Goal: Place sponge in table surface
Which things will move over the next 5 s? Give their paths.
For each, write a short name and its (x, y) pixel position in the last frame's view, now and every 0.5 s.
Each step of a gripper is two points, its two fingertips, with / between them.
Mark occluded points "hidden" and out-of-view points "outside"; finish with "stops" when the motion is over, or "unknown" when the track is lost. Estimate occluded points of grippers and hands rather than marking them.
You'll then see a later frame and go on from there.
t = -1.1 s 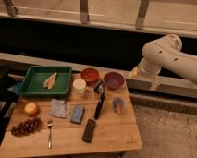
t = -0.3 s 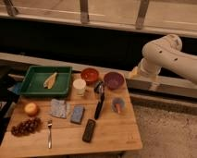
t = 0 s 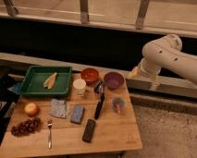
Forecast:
robot's right gripper: (133, 78)/(157, 81) (133, 78)/(157, 81) (133, 78)/(157, 81) (127, 76)/(151, 77) (105, 81)/(127, 80) (96, 85)/(118, 83) (91, 88)/(112, 84) (80, 95)/(101, 91) (75, 101)/(96, 97) (74, 106)/(93, 101) (73, 107)/(92, 103)

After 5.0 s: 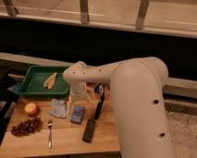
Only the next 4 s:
blue sponge: (78, 115) (77, 115) (76, 116) (77, 113) (77, 109) (78, 110) (79, 111) stops
robot's right gripper: (73, 107)/(92, 103) (72, 111)/(91, 107) (73, 113)/(85, 111) (79, 110)/(80, 110) (80, 101)/(81, 101) (80, 101)/(82, 101) (81, 106)/(84, 105) (75, 109)/(89, 107) (72, 109)/(91, 106)

